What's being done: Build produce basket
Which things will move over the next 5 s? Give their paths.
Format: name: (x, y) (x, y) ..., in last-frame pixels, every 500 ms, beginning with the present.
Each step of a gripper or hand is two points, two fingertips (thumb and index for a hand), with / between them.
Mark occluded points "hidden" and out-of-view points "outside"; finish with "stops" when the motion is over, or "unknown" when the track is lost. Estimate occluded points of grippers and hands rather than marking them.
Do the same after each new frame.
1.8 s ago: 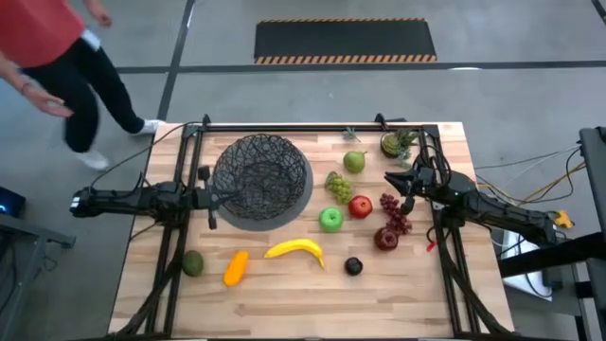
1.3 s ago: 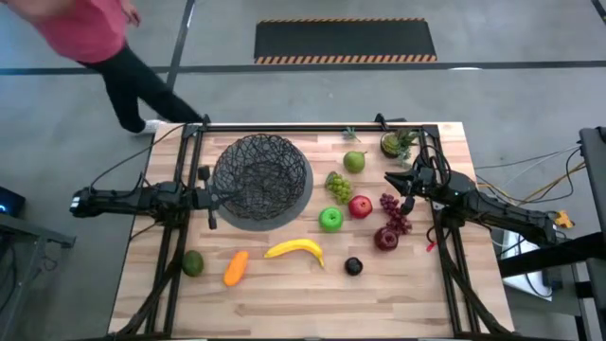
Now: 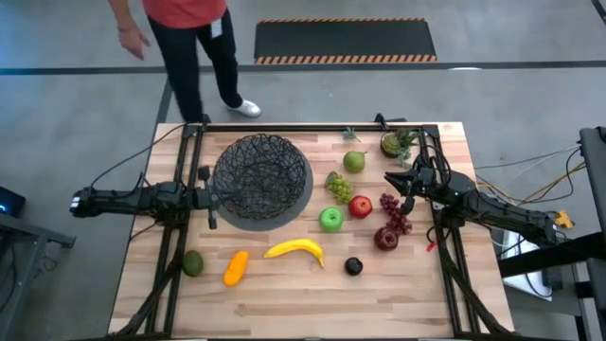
hand on the left: (150, 45)/(143, 60) (186, 36)/(184, 52) (219, 50)/(220, 64) (252, 63)/(256, 76) (227, 57)/(229, 68) (240, 34)/(244, 45) (162, 66)/(163, 76) (130, 72)/(130, 83) (101, 68)/(104, 78) (64, 69)/(67, 78) outside
hand on the right: outside outside outside outside outside (192, 16)/(210, 17) outside (173, 13)/(181, 15) (152, 17)/(161, 20) (130, 22)/(140, 23) (121, 25)/(130, 26)
robot's left gripper: (239, 196)/(239, 196) (239, 193)/(239, 193) (226, 173)/(226, 173) (214, 167)/(214, 167) (237, 168)/(237, 168) (281, 193)/(281, 193) (303, 232)/(303, 232) (304, 242)/(304, 242) (302, 239)/(302, 251) (300, 242)/(298, 258) (300, 240)/(299, 256)
robot's right gripper: (383, 179)/(383, 177) (383, 178)/(383, 177) (383, 176)/(384, 175) (393, 162)/(394, 161) (391, 163)/(391, 161) (391, 162)/(391, 160) (387, 164)/(388, 162) stops

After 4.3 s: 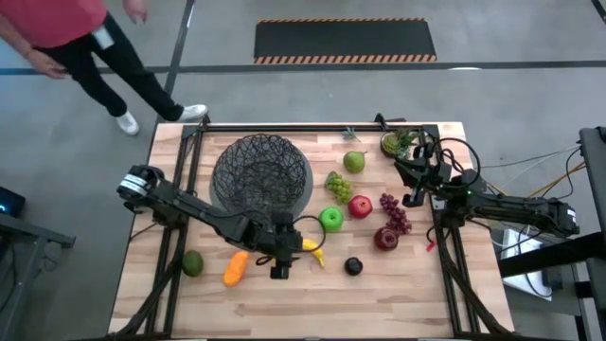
yellow banana: (296, 248) (296, 248) (296, 248) (296, 248) (296, 248) (295, 248) (295, 249) (298, 254) (299, 254) (302, 251) (297, 222)
hand on the left: (64, 69)/(67, 78) outside outside (56, 43)/(52, 54) (169, 4)/(174, 11) (230, 7)/(241, 16) outside outside outside outside outside
hand on the right: (134, 21)/(144, 22) (124, 24)/(134, 25) (115, 26)/(124, 27) (124, 13)/(132, 16) outside outside outside outside outside outside outside
robot's left gripper: (300, 242)/(299, 257) (301, 241)/(299, 257) (301, 240)/(301, 256) (301, 238)/(302, 253) (301, 239)/(302, 253) (299, 240)/(301, 254) (298, 240)/(300, 255) (298, 246)/(300, 254) (300, 248)/(301, 254) (304, 246)/(304, 253) (303, 215)/(303, 223)

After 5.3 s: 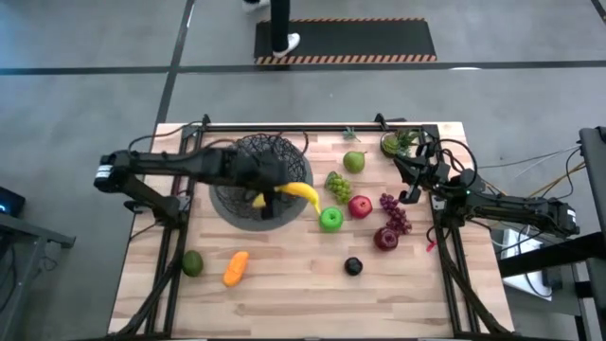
yellow banana: (289, 193) (270, 171) (265, 168) (260, 165) (260, 165) (261, 167) (262, 173) stops
hand on the right: outside outside outside outside outside outside (310, 8)/(314, 15) (294, 16)/(299, 22) (269, 24)/(273, 30) (233, 23)/(237, 26) outside
robot's left gripper: (289, 186)/(289, 193) (269, 164)/(270, 170) (264, 156)/(265, 162) (260, 158)/(261, 164) (259, 158)/(261, 164) (259, 153)/(262, 161) (265, 148)/(268, 157) (283, 161)/(285, 174) (281, 168)/(284, 182) (274, 165)/(277, 178) (271, 164)/(274, 178)
robot's right gripper: (386, 161)/(386, 159) (386, 160)/(386, 159) (386, 160)/(386, 159) (386, 160)/(386, 159) (386, 160)/(386, 159) (386, 160)/(386, 159) (386, 160)/(386, 159) (380, 167)/(380, 165) (378, 180)/(378, 178) (357, 211)/(357, 209) (343, 224)/(343, 222)

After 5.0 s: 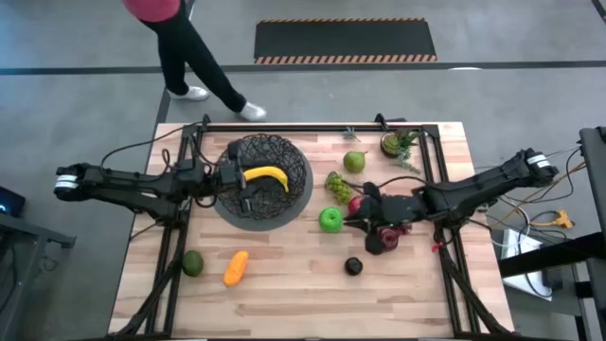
green apple: (330, 219) (330, 219) (330, 219) (330, 219) (330, 219) (329, 219) (328, 219) (325, 207) (306, 188) (286, 182) (272, 185)
robot's left gripper: (271, 164)/(274, 178) (263, 167)/(266, 180) (256, 165)/(259, 179) (257, 167)/(260, 180) (259, 167)/(261, 181) (260, 167)/(263, 181) (260, 167)/(263, 181) (253, 160)/(257, 174) (248, 157)/(252, 171) stops
robot's right gripper: (343, 224)/(343, 222) (347, 214)/(347, 212) (336, 218)/(337, 214) (328, 224)/(329, 212) (332, 221)/(333, 212) (327, 223)/(327, 217) (327, 220)/(327, 220) (323, 210)/(323, 210) (306, 184)/(306, 183) (273, 175)/(273, 175) (258, 181)/(259, 181)

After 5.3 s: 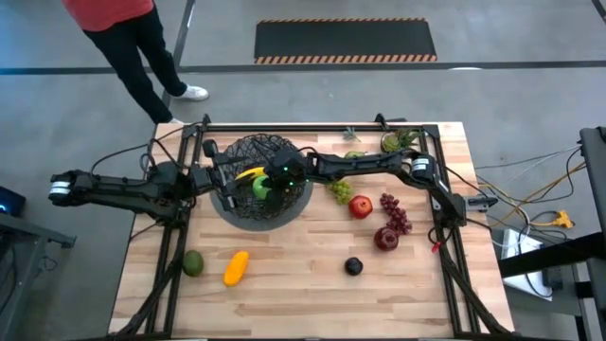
green apple: (264, 188) (270, 189) (272, 189) (280, 193) stops
robot's left gripper: (248, 157)/(253, 171) (248, 157)/(253, 171) (248, 158)/(253, 171) (249, 158)/(253, 171) (254, 160)/(258, 174) (267, 172)/(268, 177) (279, 182)/(279, 183) (290, 210)/(290, 210) (304, 239)/(304, 240) (308, 254)/(308, 255) (240, 276)/(240, 277)
robot's right gripper: (262, 183)/(262, 183) (266, 185)/(266, 184) (265, 186)/(267, 181) (282, 187)/(284, 181) (308, 201)/(309, 197) (322, 217)/(322, 216) (332, 217)/(332, 217) (339, 213)/(339, 213) (353, 207)/(353, 207) (365, 182)/(365, 182) (363, 179)/(363, 179)

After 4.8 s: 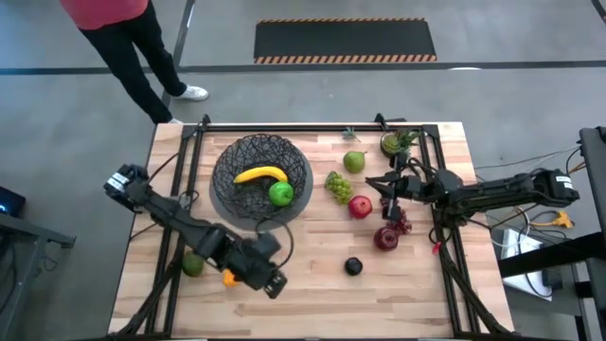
orange mango: (236, 268) (236, 268) (235, 268) (234, 268) (235, 269) (238, 274) (263, 257) (257, 211) (249, 182) stops
hand on the left: outside outside (116, 51)/(116, 63) (102, 58)/(99, 69) (165, 49)/(166, 60) (178, 31)/(174, 41) (198, 24)/(194, 32) (242, 15)/(238, 23) (266, 5)/(263, 12) outside outside
hand on the right: outside outside (170, 9)/(180, 12) (163, 9)/(171, 15) (154, 5)/(160, 9) outside outside outside outside outside outside
robot's left gripper: (279, 274)/(279, 274) (234, 270)/(236, 271) (228, 266)/(242, 274) (227, 264)/(240, 272) (230, 263)/(243, 271) (234, 268)/(241, 274) (271, 252)/(275, 263) (263, 202)/(263, 214) (253, 176)/(253, 186) stops

